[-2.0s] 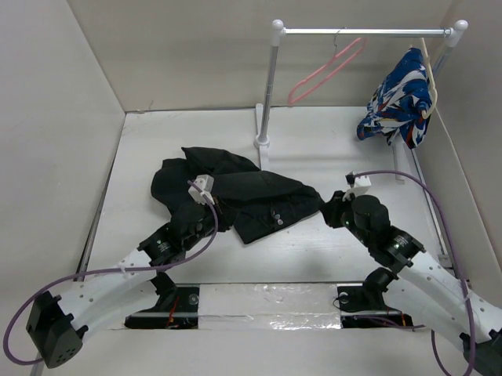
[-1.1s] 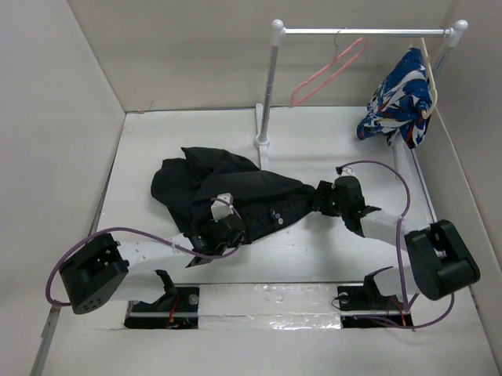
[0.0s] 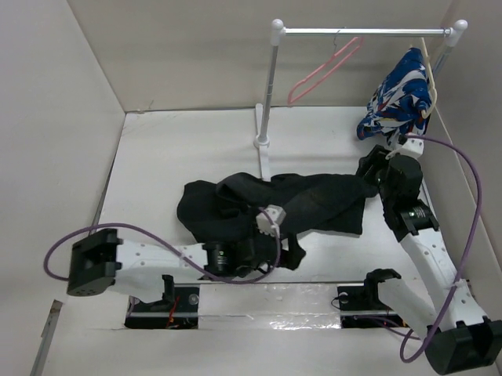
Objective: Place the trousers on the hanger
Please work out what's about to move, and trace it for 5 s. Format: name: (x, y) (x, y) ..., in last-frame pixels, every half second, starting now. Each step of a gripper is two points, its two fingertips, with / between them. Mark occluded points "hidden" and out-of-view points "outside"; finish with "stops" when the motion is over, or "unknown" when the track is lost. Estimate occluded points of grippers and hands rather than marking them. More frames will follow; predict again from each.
black trousers: (271, 206) (275, 211) (275, 211) (275, 210) (285, 195) (284, 190) (284, 190) (284, 192) (280, 201) (268, 211) (268, 211)
robot's left gripper: (283, 244)/(305, 252) (221, 230)/(240, 224) (202, 198)/(222, 191) (191, 186)/(212, 180) (227, 184)/(249, 181) (223, 201)/(245, 196) (212, 206)/(236, 197) (200, 206)/(212, 198) (188, 157)/(190, 156) (189, 167)/(204, 156) (188, 198)/(206, 184)
robot's right gripper: (361, 158)/(375, 163) (261, 235)/(273, 221) (227, 267)/(235, 245) (236, 235)/(236, 235) (261, 115)/(261, 115) (260, 147)/(279, 142) (282, 204)/(296, 199) (288, 202)/(301, 199) (232, 252)/(232, 252) (218, 261)/(228, 245) (331, 191)/(349, 196)

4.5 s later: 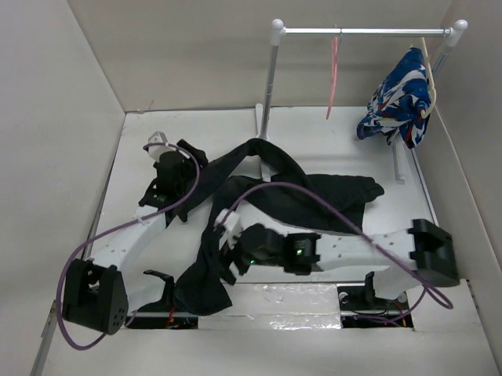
black trousers: (268, 211) (268, 211) (268, 212) (273, 214) (276, 218) (275, 218) (275, 218) (277, 219) (278, 218) (276, 210) (276, 202)
robot's left gripper: (188, 164)/(202, 152) (188, 197)/(207, 183) (185, 211)/(203, 194) (188, 202)/(192, 198) (177, 200)/(187, 186) (175, 227)/(184, 212) (176, 203)/(177, 201) (108, 149)/(109, 147) (132, 160)/(133, 158) (118, 148)/(119, 146) (125, 143)/(126, 141)
robot's right gripper: (212, 271)/(224, 251) (327, 191)/(343, 195) (370, 193)/(385, 206) (373, 190)/(373, 190) (385, 186)/(385, 186) (381, 186)/(381, 186) (377, 185)/(377, 185) (394, 176)/(394, 176) (394, 177)/(394, 177) (399, 168)/(399, 168) (389, 150)/(389, 150)

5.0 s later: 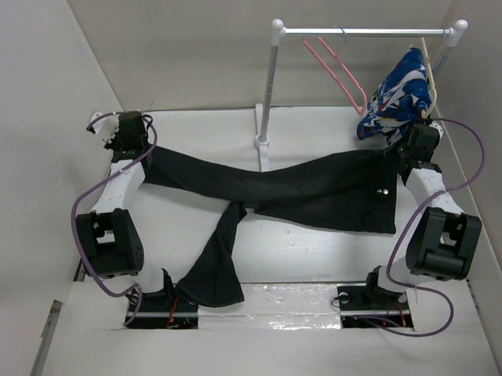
black trousers: (276, 202) (273, 196) (273, 192) (274, 191) (274, 190) (277, 185) (278, 182) stops
robot's left gripper: (125, 143)/(126, 141) (134, 154)/(148, 137) (190, 155)/(195, 152) (193, 170)/(197, 168) (185, 172)/(191, 169) (175, 173)/(187, 166) (172, 173)/(179, 164) (155, 180)/(160, 168) (156, 172)/(158, 170) (152, 172)/(159, 161) (157, 168)/(158, 167)
robot's right gripper: (389, 150)/(389, 150) (378, 134)/(396, 149) (311, 189)/(311, 189) (246, 289)/(258, 277) (210, 273)/(210, 273) (190, 198)/(203, 192) (249, 218)/(249, 218) (286, 221)/(290, 219) (287, 225)/(291, 223) (283, 227)/(287, 225) (281, 225)/(285, 222)

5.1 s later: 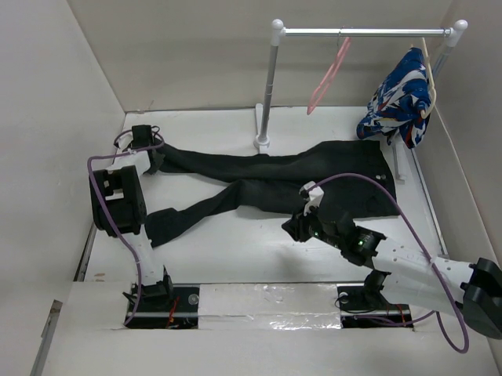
black trousers: (278, 182) (275, 180) (269, 181) (268, 181) (268, 186) (266, 194) (265, 210) stops
robot's left gripper: (156, 168)/(157, 166) (138, 141)/(139, 140) (136, 181)/(145, 171) (151, 164)/(160, 155) (215, 174)/(227, 168) (222, 188)/(239, 183) (221, 196)/(239, 192) (216, 179)/(220, 177) (176, 154)/(184, 153) (141, 171)/(151, 172) (153, 175)/(165, 175)
robot's right gripper: (282, 224)/(286, 222) (295, 211)/(302, 208) (298, 212)/(308, 208) (295, 206)/(310, 202) (286, 213)/(291, 211) (283, 237)/(283, 237) (285, 256)/(305, 250) (268, 227)/(270, 225) (181, 229)/(193, 215) (140, 244)/(151, 225) (157, 235)/(157, 235)

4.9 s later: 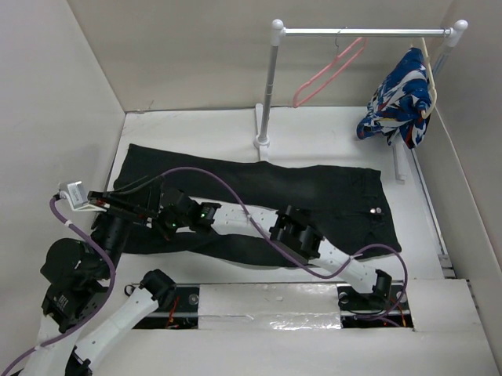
black trousers: (265, 210) (265, 208) (265, 208) (265, 208) (265, 208) (265, 208) (265, 208) (257, 205) (249, 204) stops
robot's left gripper: (153, 175)/(164, 174) (151, 178)/(162, 174) (129, 184)/(140, 176) (122, 188)/(133, 178) (170, 195)/(175, 191) (153, 204)/(170, 188) (157, 191)/(159, 190) (119, 182)/(122, 181) (137, 172)/(148, 164) (235, 203)/(239, 203) (274, 217)/(279, 218)
robot's right gripper: (152, 235)/(152, 235) (159, 193)/(159, 193) (153, 221)/(153, 221) (164, 188)/(177, 175) (220, 191)/(220, 191) (267, 192)/(267, 192) (264, 192)/(264, 192) (265, 191)/(267, 189) (278, 183)/(278, 183) (353, 176)/(371, 184) (369, 184)/(382, 197)

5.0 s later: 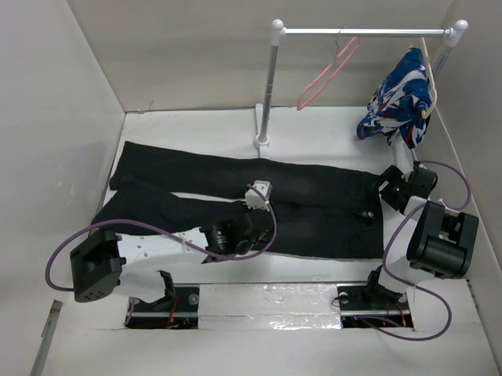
black trousers: (249, 204) (249, 204) (267, 193) (267, 193) (267, 193) (267, 193) (267, 193) (263, 191) (263, 191) (261, 187) (261, 186)
robot's left gripper: (273, 217)/(278, 218) (246, 206)/(252, 207) (239, 209)/(252, 209) (195, 212)/(204, 205) (147, 230)/(149, 223) (136, 242)/(140, 225) (137, 225)/(138, 223) (115, 188)/(116, 185) (137, 190)/(138, 188) (160, 189)/(162, 188) (164, 190)/(166, 189)
robot's right gripper: (368, 184)/(381, 196) (371, 188)/(371, 188) (381, 149)/(396, 161) (321, 184)/(321, 184) (298, 193)/(298, 193) (299, 192)/(299, 192) (300, 191)/(301, 191) (316, 196)/(330, 195) (354, 207)/(357, 209) (349, 195)/(350, 196) (378, 202)/(391, 214)

